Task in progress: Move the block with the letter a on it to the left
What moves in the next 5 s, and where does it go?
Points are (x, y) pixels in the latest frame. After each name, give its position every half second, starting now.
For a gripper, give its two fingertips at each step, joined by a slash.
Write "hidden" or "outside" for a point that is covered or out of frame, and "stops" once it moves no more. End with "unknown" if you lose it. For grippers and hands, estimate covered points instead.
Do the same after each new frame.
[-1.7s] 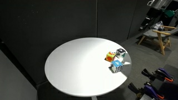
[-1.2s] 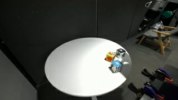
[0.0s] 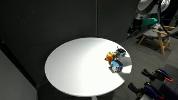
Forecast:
gripper: (135, 36)/(129, 38) (133, 39)/(126, 41) (130, 42)/(123, 44) (128, 44)/(122, 46) (128, 46)/(122, 48) (128, 46)/(122, 48) (127, 47)/(121, 50) (126, 48)/(120, 51) (125, 49)/(119, 51) (124, 49)/(119, 52) (123, 51)/(119, 53)

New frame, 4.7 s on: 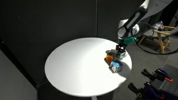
black letter A block: (121, 53) (121, 54) (123, 52) (125, 50) (126, 49) (129, 50) (132, 50) (133, 50) (132, 50) (130, 49) (127, 49)
gripper: (124, 50)/(119, 52) (123, 51)/(120, 52) (124, 51)/(122, 52) (125, 48)/(124, 49) (126, 47)/(126, 48) (129, 47)/(129, 49) (132, 48)/(132, 49) (132, 48)/(133, 49) (132, 48)/(133, 49) (130, 47)/(131, 48) (127, 46)/(129, 47)

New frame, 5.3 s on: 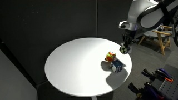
black letter A block: (125, 49) (122, 53) (122, 57) (121, 58) (121, 59) (120, 60) (117, 63) (114, 67) (112, 70) (111, 71) (110, 72)
gripper: (125, 46)/(127, 48) (122, 50)/(124, 51) (121, 54)/(123, 56) (122, 55)/(124, 56) (122, 55)/(124, 56) (120, 56)/(122, 57) (116, 58)/(118, 59) (114, 63)/(116, 64) (112, 67)/(114, 68) (110, 68)/(112, 69) (106, 65)/(114, 70)

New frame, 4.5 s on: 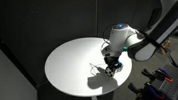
gripper: (110, 67)/(112, 69) (106, 65)/(114, 70) (105, 62)/(114, 68) (109, 57)/(117, 64) (114, 52)/(120, 60) (118, 50)/(123, 57) (123, 47)/(126, 53) (124, 47)/(127, 54) (124, 47)/(126, 54) (125, 47)/(125, 53) (131, 46)/(128, 50)

